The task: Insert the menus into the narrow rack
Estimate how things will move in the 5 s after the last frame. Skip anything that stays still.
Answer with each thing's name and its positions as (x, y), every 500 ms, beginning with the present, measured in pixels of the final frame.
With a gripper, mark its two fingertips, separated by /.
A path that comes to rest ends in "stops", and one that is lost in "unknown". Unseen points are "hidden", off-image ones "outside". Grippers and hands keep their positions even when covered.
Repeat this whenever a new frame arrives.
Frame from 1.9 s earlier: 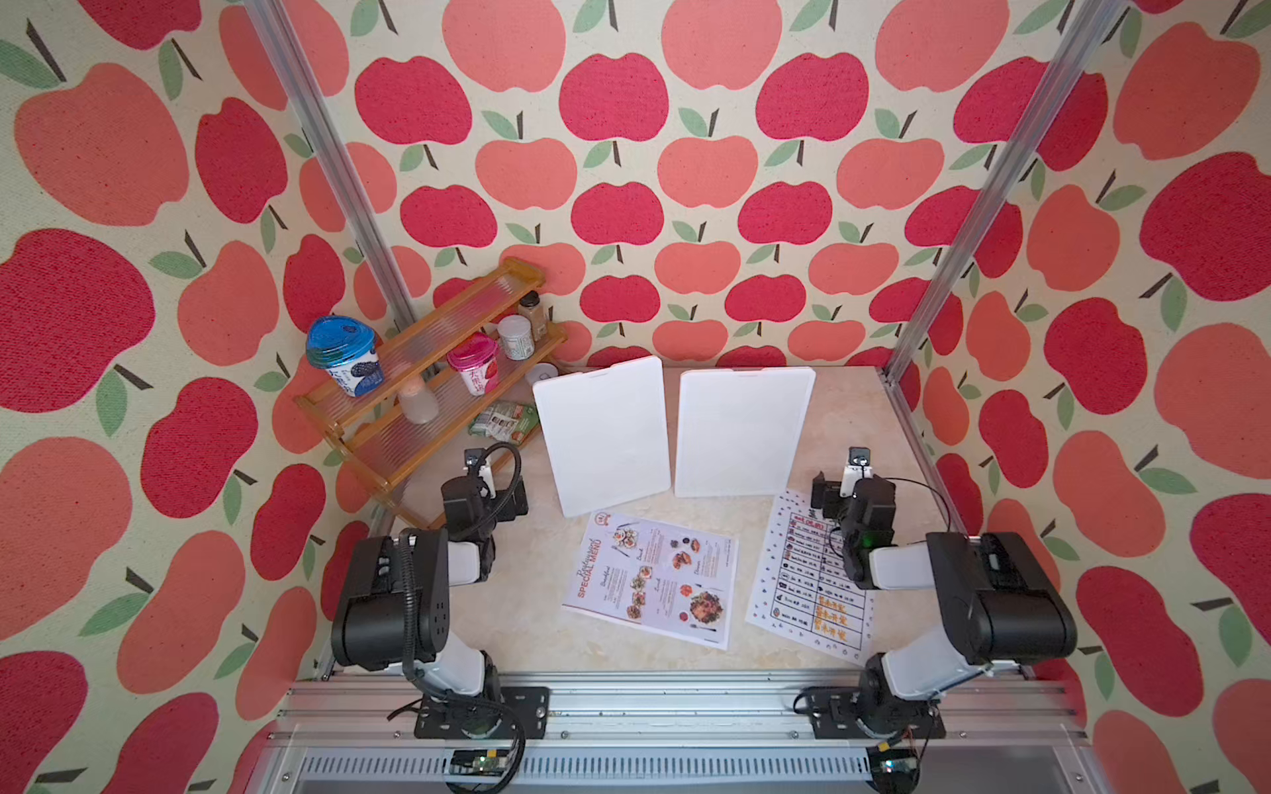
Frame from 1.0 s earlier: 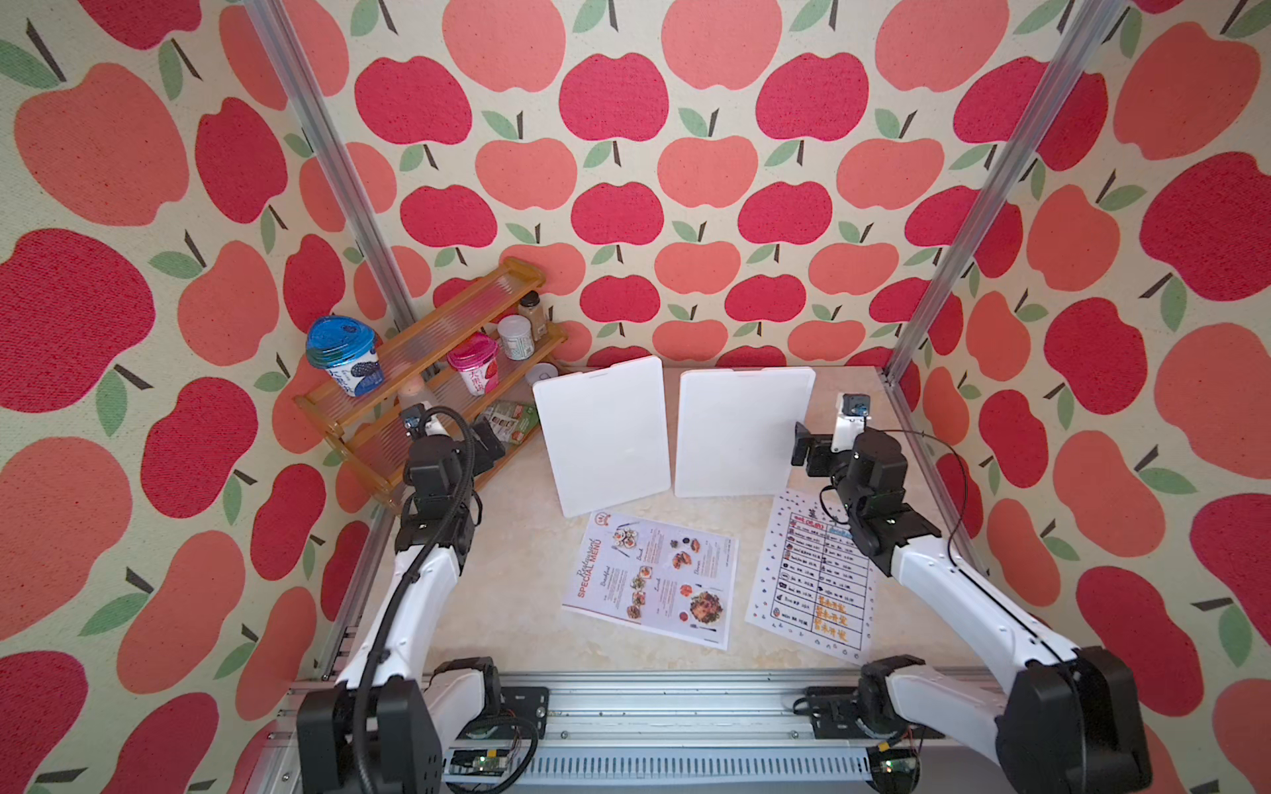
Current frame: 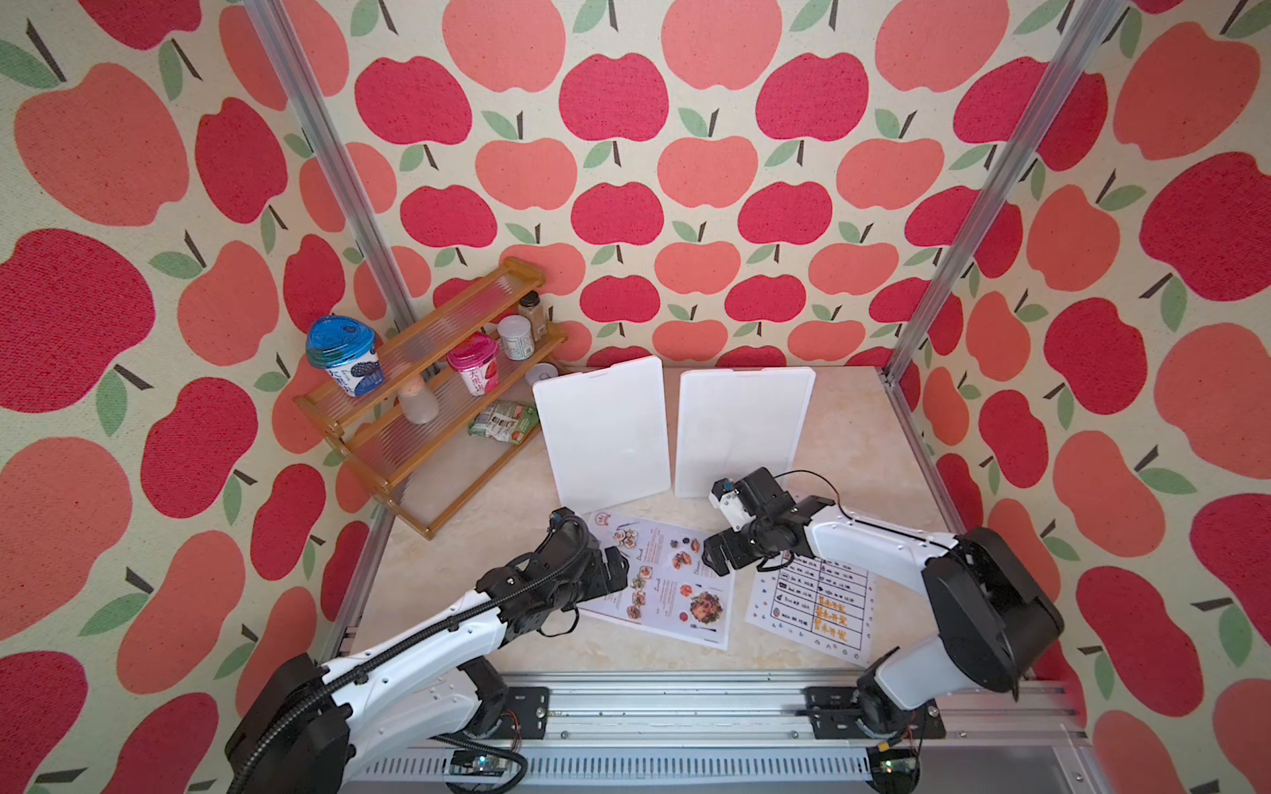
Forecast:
restaurant special menu sheet: (651, 578) (648, 575) (644, 575) (635, 573) (622, 549) (617, 479) (612, 395) (614, 381) (608, 366) (603, 362) (592, 367)
left gripper: (614, 562)/(622, 578) (622, 548)/(629, 563) (620, 538)/(626, 551) (595, 526)/(597, 549) (570, 515)/(566, 551) (577, 503)/(570, 542) (588, 461)/(582, 504) (574, 401)/(574, 441) (555, 392)/(557, 413) (542, 383)/(546, 407) (541, 369)/(545, 377)
right gripper: (707, 550)/(719, 570) (686, 557)/(698, 577) (676, 565)/(688, 583) (668, 559)/(675, 570) (647, 525)/(650, 531) (649, 463)/(651, 469) (651, 385)/(651, 391) (639, 363)/(639, 369) (630, 345)/(630, 351) (628, 341)/(628, 347) (630, 358)/(630, 364)

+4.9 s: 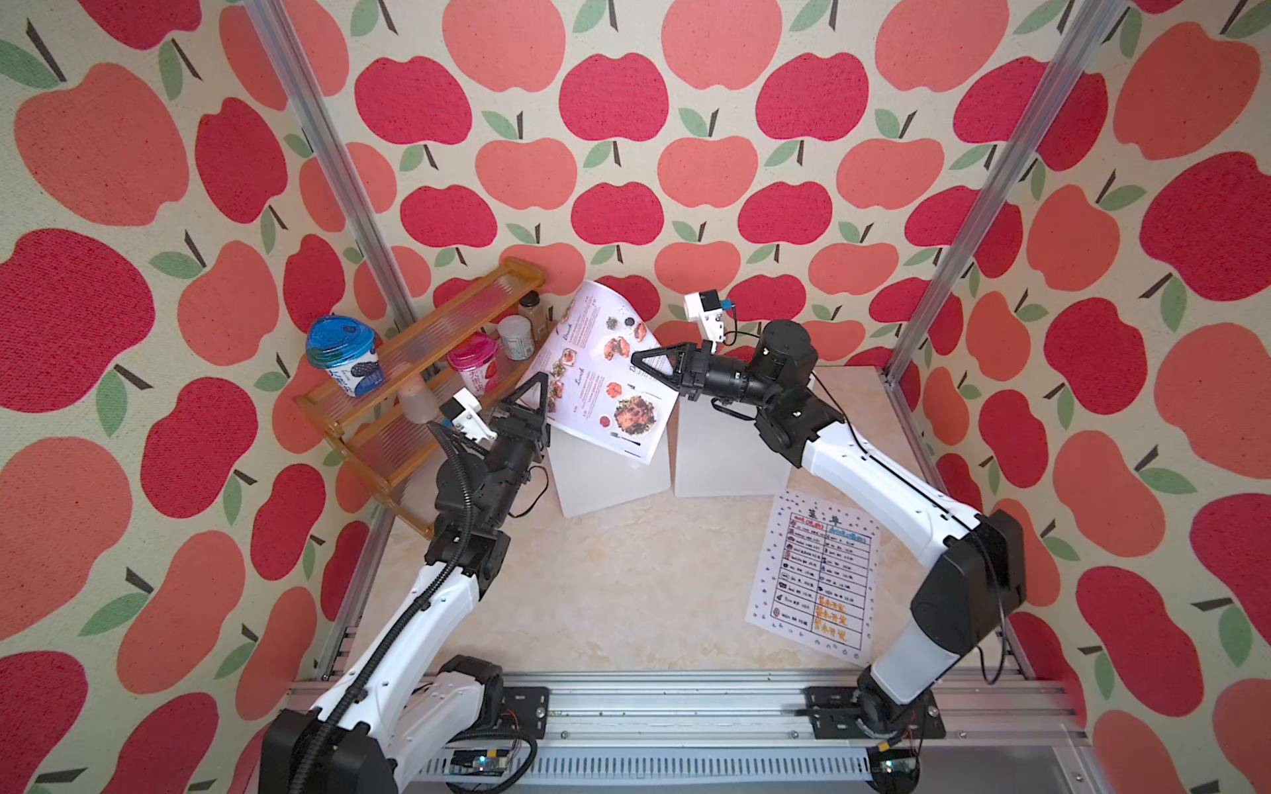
restaurant special menu sheet: (594, 367) (582, 364) (596, 354) (589, 331) (571, 296) (584, 280) (583, 277) (577, 268) (571, 262) (564, 268) (556, 271)
left gripper: (542, 373)/(546, 381) (538, 352)/(542, 358) (564, 326)/(566, 331) (563, 297)/(565, 302) (552, 259)/(554, 264) (566, 244)/(568, 250) (564, 245)/(566, 251) (558, 241)/(559, 247) (558, 242)/(558, 248) (550, 255)/(550, 261) (538, 257)/(539, 263)
right gripper: (630, 355)/(630, 361) (634, 371)/(634, 377) (641, 366)/(641, 372) (635, 364)/(636, 370) (631, 364)/(631, 370) (624, 354)/(624, 360) (618, 339)/(618, 344) (613, 326)/(613, 331) (605, 321)/(605, 327) (594, 328)/(594, 334) (590, 330)/(591, 335)

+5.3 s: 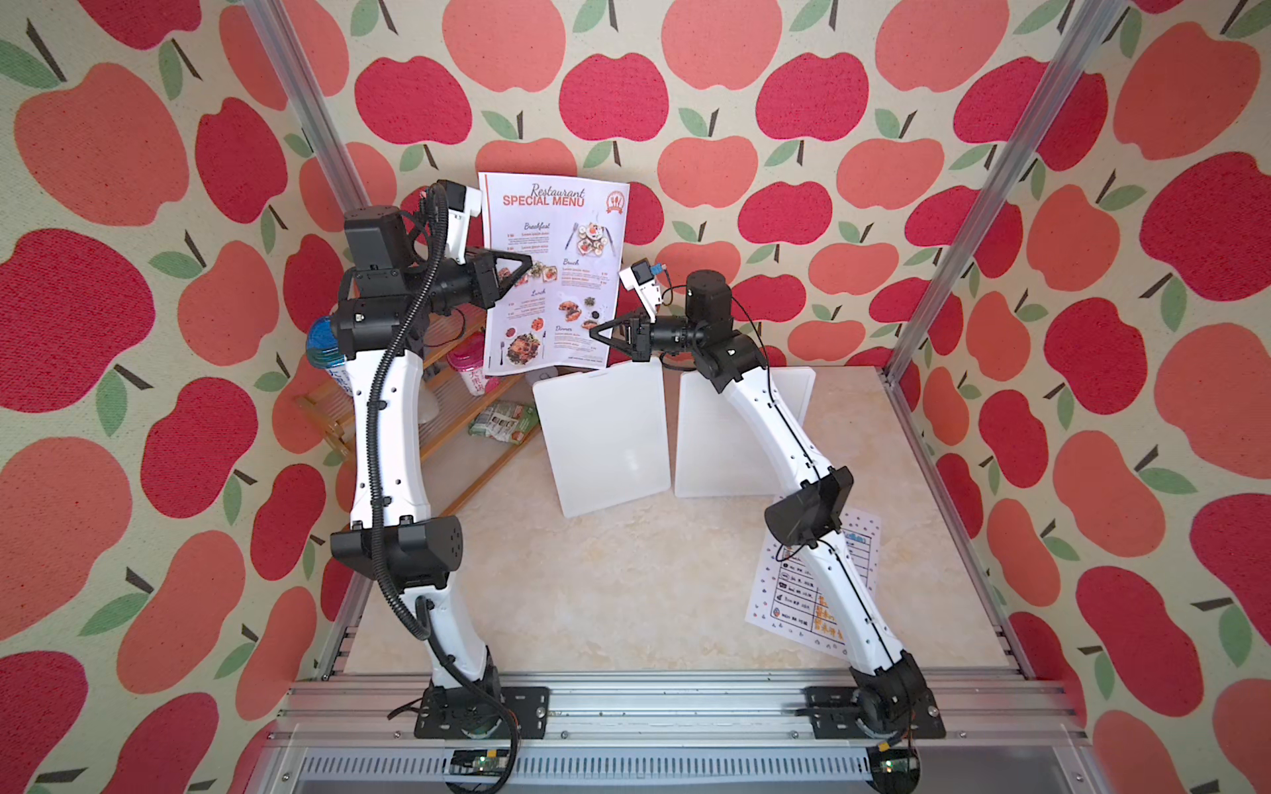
restaurant special menu sheet: (552, 272) (551, 276) (551, 275) (553, 275) (555, 275) (555, 273) (552, 273) (544, 278) (542, 276) (548, 264) (573, 287)
left gripper: (530, 256)/(532, 262) (528, 255)/(529, 261) (533, 265)/(535, 271) (536, 279)/(536, 285) (531, 274)/(531, 280) (529, 270)/(529, 276) (527, 272)/(527, 278) (518, 280)/(518, 286) (516, 272)/(516, 278) (489, 262)/(489, 270) (504, 271)/(499, 283)

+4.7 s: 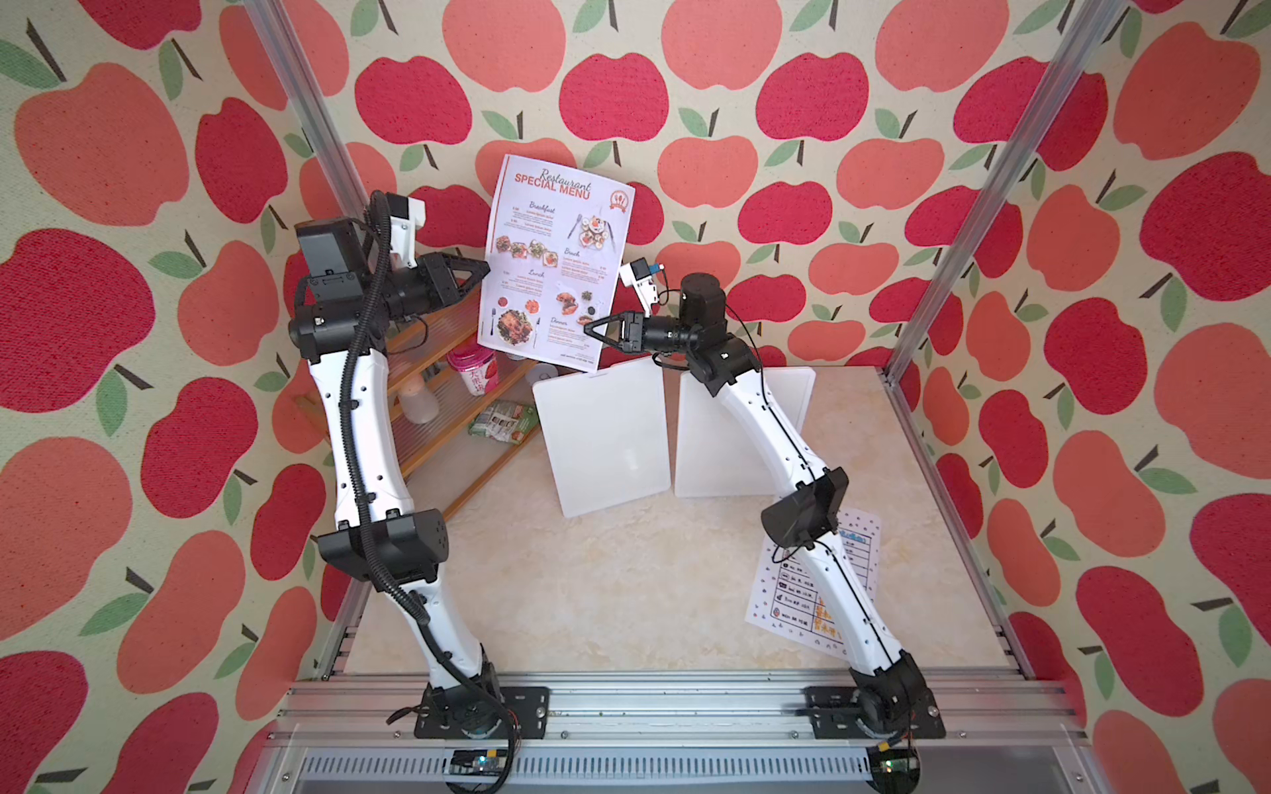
restaurant special menu sheet: (554, 264) (586, 302) (606, 322) (595, 320) (584, 322) (573, 328) (562, 333) (554, 337) (554, 336) (557, 335) (564, 338)
left gripper: (489, 264)/(489, 270) (514, 276)/(506, 292) (530, 322)/(512, 349) (534, 304)/(510, 333) (535, 295)/(507, 326) (532, 300)/(502, 331) (529, 304)/(498, 337) (524, 309)/(496, 339) (527, 306)/(501, 335) (533, 307)/(510, 330) (540, 310)/(523, 330)
right gripper: (582, 326)/(582, 331) (576, 326)/(576, 331) (594, 302)/(594, 308) (589, 307)/(589, 313) (585, 313)/(585, 319) (583, 321)/(583, 327) (581, 328)/(581, 334) stops

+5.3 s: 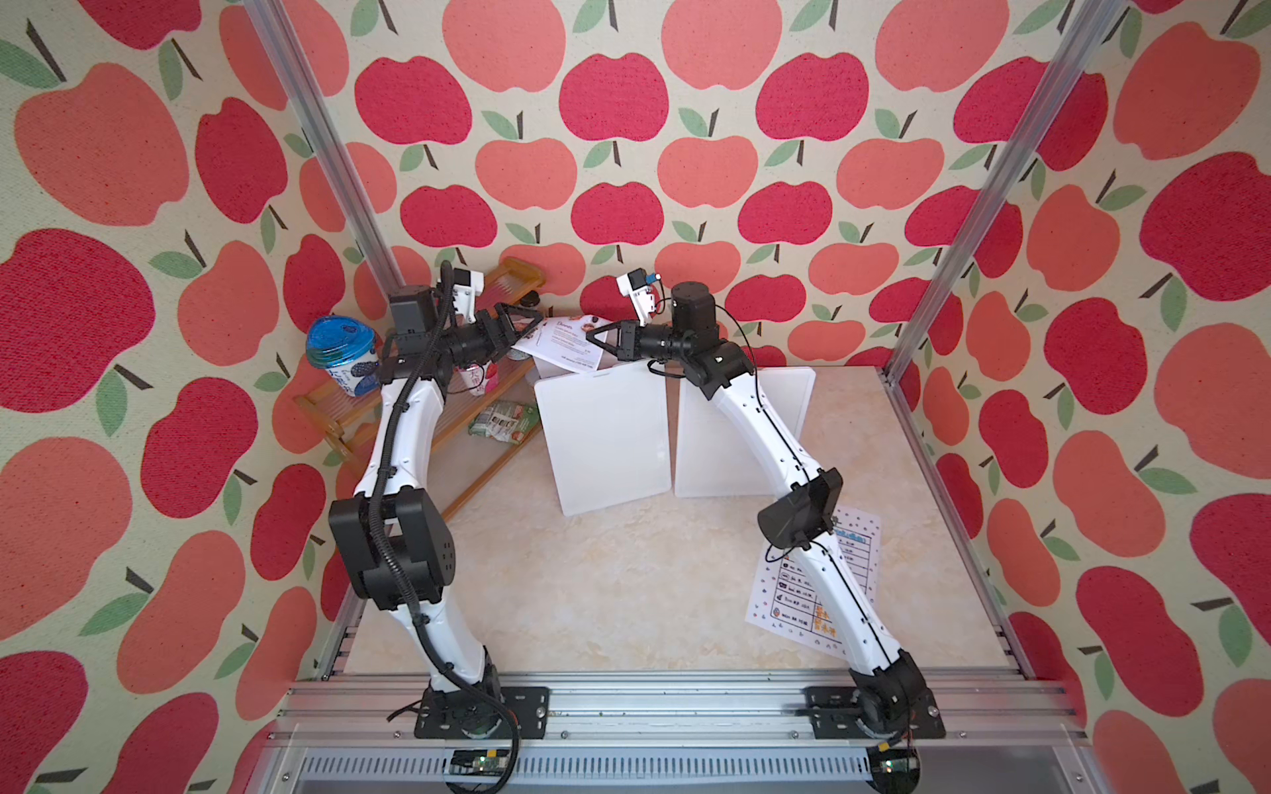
restaurant special menu sheet: (568, 339) (575, 343) (575, 343) (574, 343) (584, 345) (599, 347) (610, 344) stops
left gripper: (544, 312)/(530, 330) (551, 316)/(544, 325) (553, 316)/(548, 324) (554, 318)/(550, 324) (564, 320)/(560, 326) (573, 318)/(569, 324) (585, 313)/(581, 319) (590, 311)/(588, 317) (599, 314)/(597, 320) stops
right gripper: (586, 331)/(586, 337) (591, 335)/(591, 341) (596, 337)/(596, 343) (604, 339)/(604, 345) (618, 343)/(618, 349) (633, 345)/(633, 351) (647, 344)/(647, 350) (654, 347)/(655, 353) stops

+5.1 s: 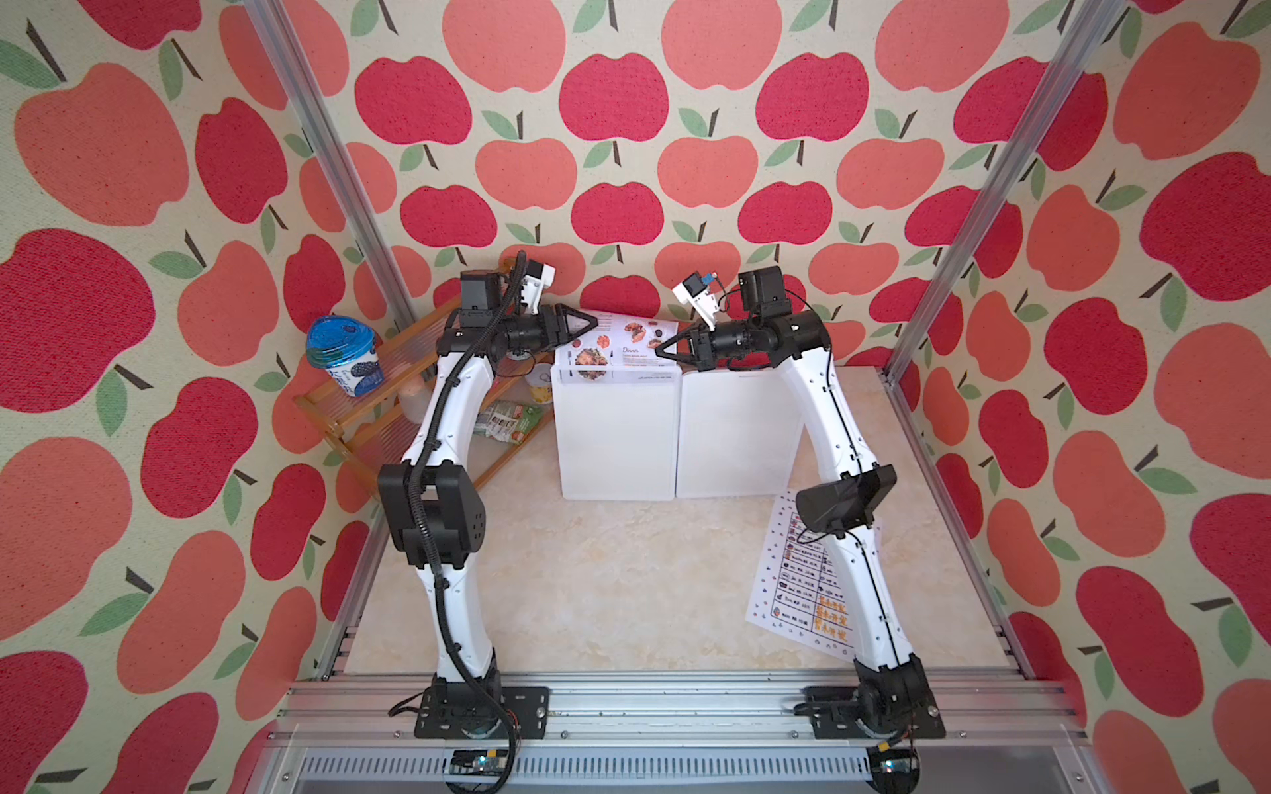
right gripper: (655, 349)/(655, 355) (656, 349)/(656, 355) (653, 335)/(653, 341) (653, 318)/(653, 324) (654, 324)/(654, 330) (651, 331)/(651, 337) (650, 315)/(650, 321) stops

